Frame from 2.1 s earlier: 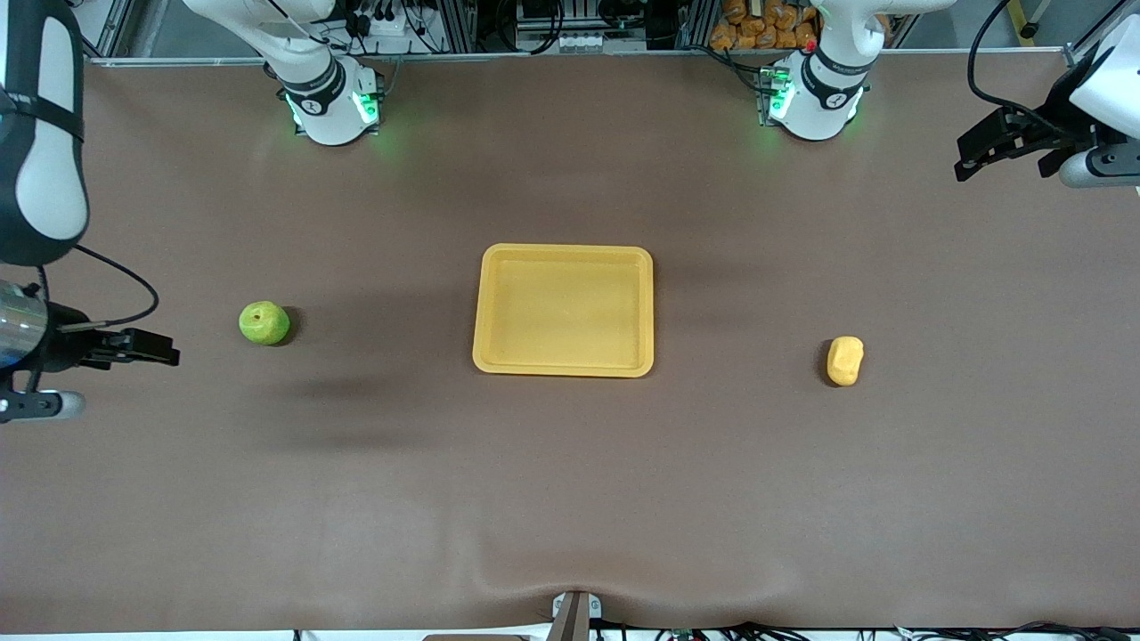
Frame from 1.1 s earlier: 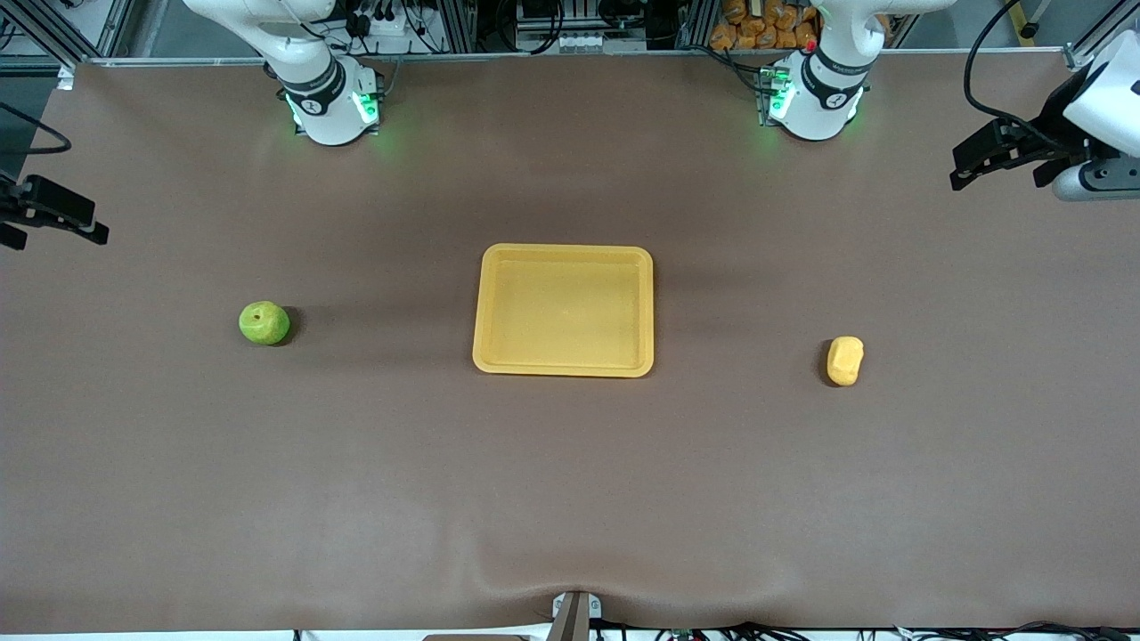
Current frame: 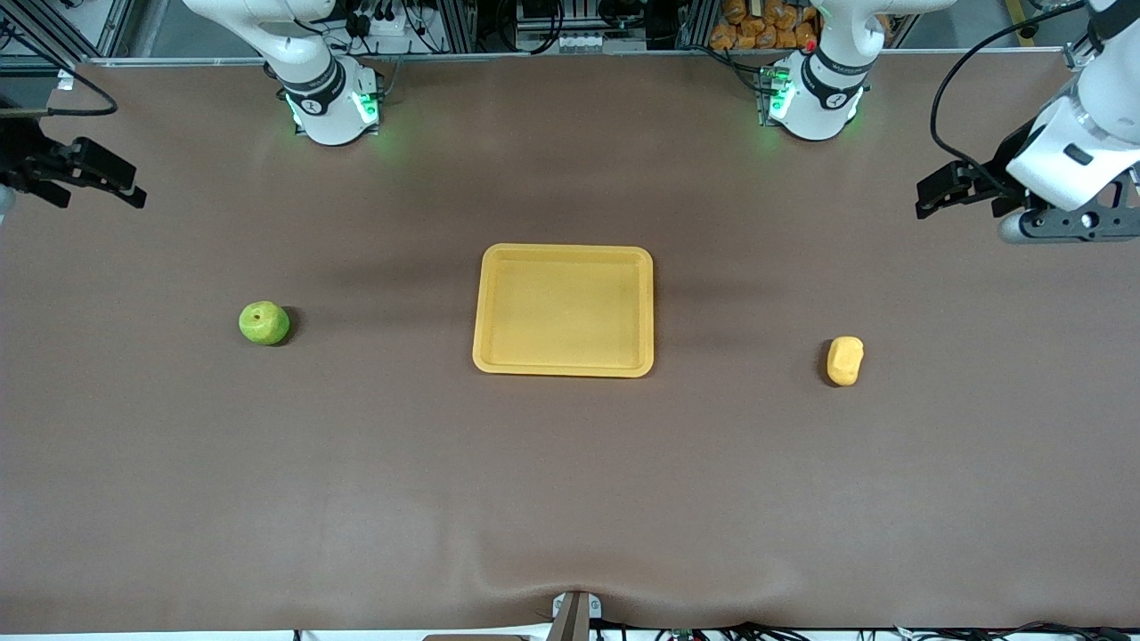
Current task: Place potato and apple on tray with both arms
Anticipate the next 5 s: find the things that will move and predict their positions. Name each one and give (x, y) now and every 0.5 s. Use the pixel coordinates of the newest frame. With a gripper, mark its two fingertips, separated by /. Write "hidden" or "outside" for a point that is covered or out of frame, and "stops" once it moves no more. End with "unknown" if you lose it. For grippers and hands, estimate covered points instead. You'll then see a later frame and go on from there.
robot's left gripper: (925, 217)/(996, 214) (899, 252)/(964, 250) (878, 277)/(940, 279) (861, 299)/(919, 309) (862, 324)/(916, 339) (848, 336)/(898, 354) (835, 343)/(882, 362) (831, 347)/(872, 364) (829, 348)/(864, 363) stops
robot's right gripper: (72, 203)/(143, 203) (82, 254)/(149, 255) (94, 280)/(160, 281) (123, 310)/(184, 311) (152, 329)/(209, 331) (171, 332)/(224, 336) (193, 326)/(243, 330) (205, 326)/(251, 330) (221, 325)/(265, 329) (226, 326)/(269, 329) (241, 325)/(279, 327)

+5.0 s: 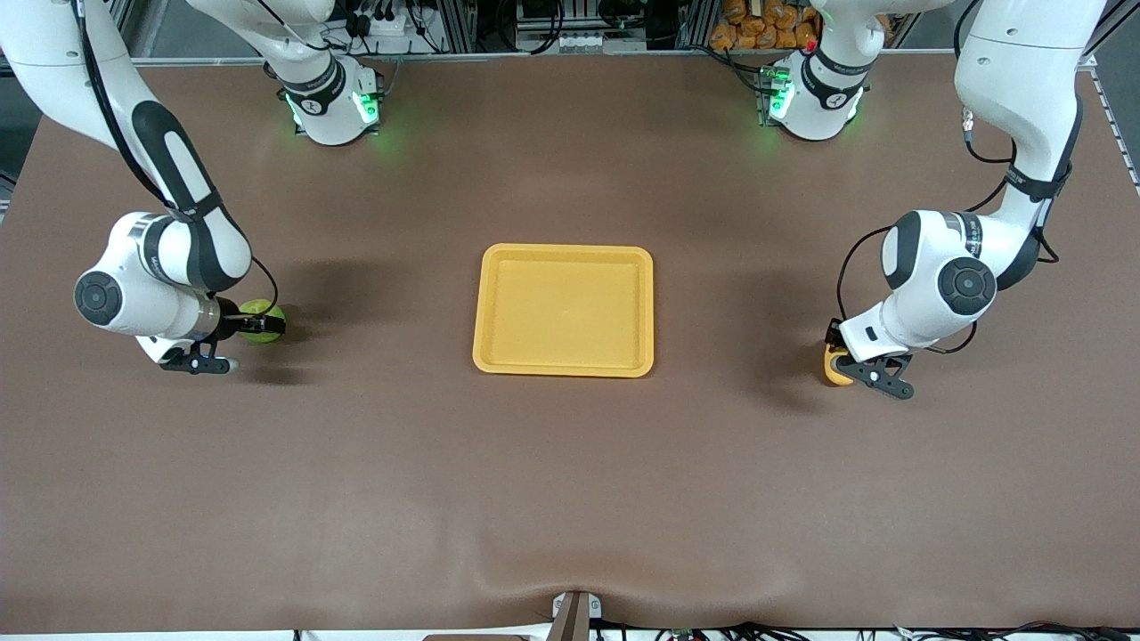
green apple: (260, 320) (240, 325) (220, 330) (205, 334) (207, 335) (223, 333) (257, 325) (296, 309) (327, 291) (378, 279) (421, 276)
yellow potato: (839, 361) (818, 359) (796, 356) (761, 350) (700, 337) (663, 328) hidden (626, 317) stops
robot's left gripper: (834, 352)/(857, 362) (834, 356)/(858, 366) (804, 348)/(828, 356) (759, 344)/(785, 350) (687, 328)/(712, 332) (646, 316)/(670, 322) (619, 309)/(642, 313) (614, 309)/(637, 313) (618, 312)/(641, 315) (607, 315)/(653, 321) (653, 344)/(706, 344)
robot's right gripper: (241, 326)/(279, 327) (239, 327)/(276, 325) (206, 334)/(246, 332) (186, 342)/(228, 338) (187, 343)/(229, 339) (207, 342)/(249, 336) (242, 334)/(285, 332) (278, 316)/(323, 316) (308, 298)/(354, 298) (362, 284)/(408, 287) (400, 281)/(445, 287)

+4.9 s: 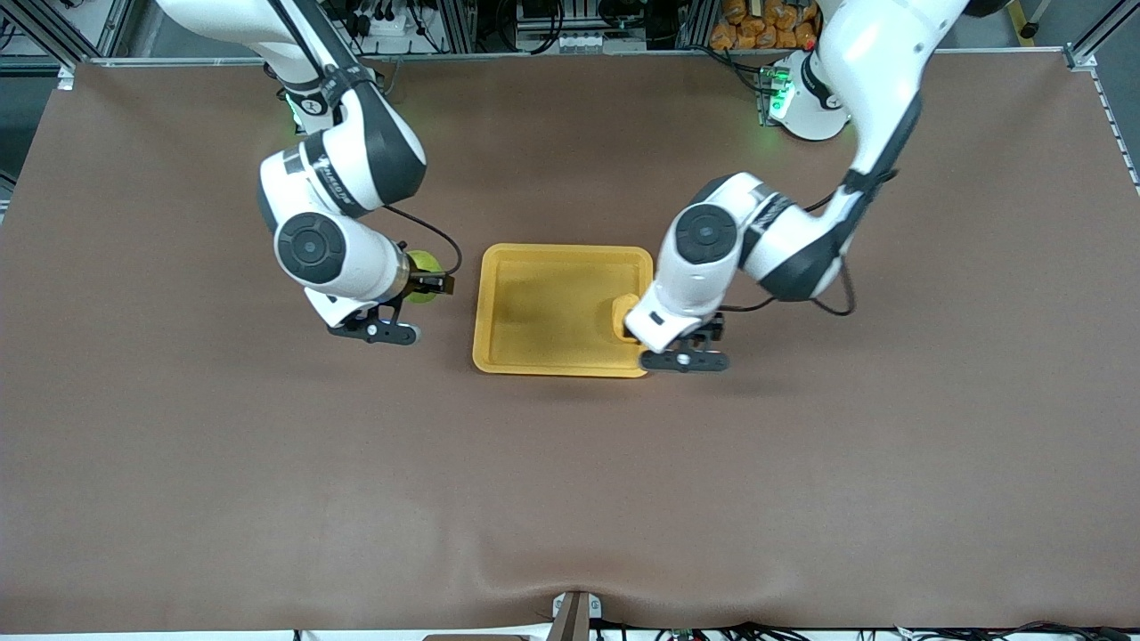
green apple: (417, 276) (459, 284) (493, 296) (506, 305) stops
robot's left gripper: (644, 341)/(696, 342) (732, 348)/(791, 339) (807, 329)/(872, 314) (862, 325)/(933, 314) (924, 291)/(1000, 290) (949, 233)/(1027, 236) (935, 187)/(1014, 191) (944, 179)/(1024, 182) (961, 183)/(1041, 184) stops
robot's right gripper: (396, 280)/(441, 286) (441, 289)/(484, 297) (470, 296)/(510, 304) (484, 305)/(523, 314) (487, 306)/(529, 317) (482, 306)/(526, 319) (455, 312)/(502, 329) (394, 322)/(444, 347) (340, 319)/(391, 348) (239, 335)/(295, 356) (145, 328)/(207, 335)

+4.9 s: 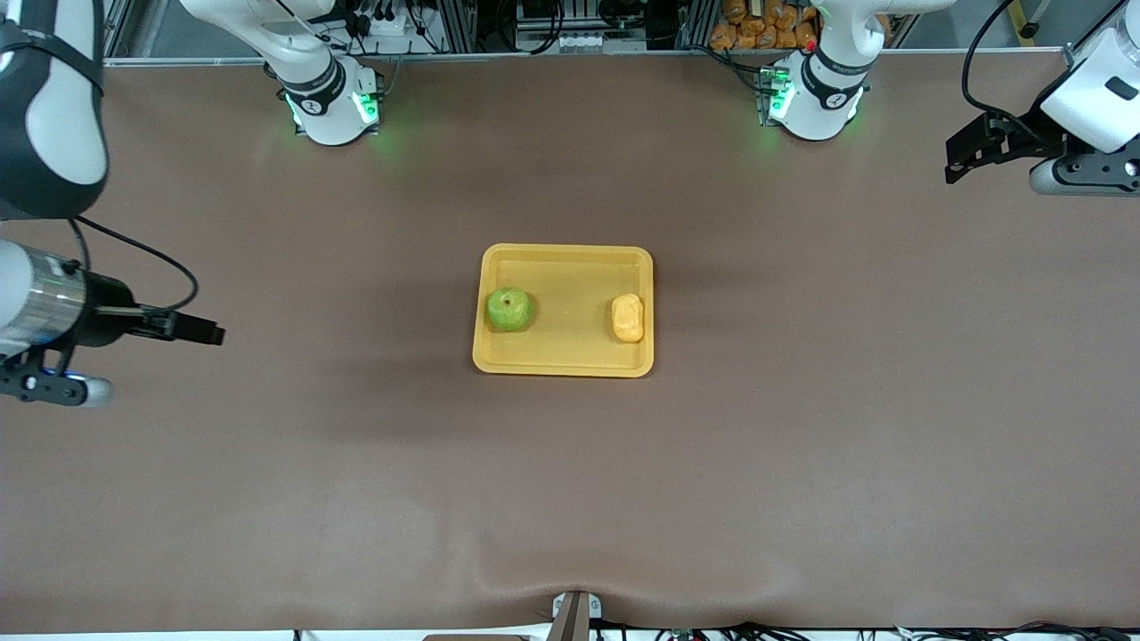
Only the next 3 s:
robot's right gripper: (156, 327)/(217, 336) (72, 316)/(142, 315) (47, 281)/(121, 278) (45, 234)/(119, 231) (61, 207)/(134, 204) stops

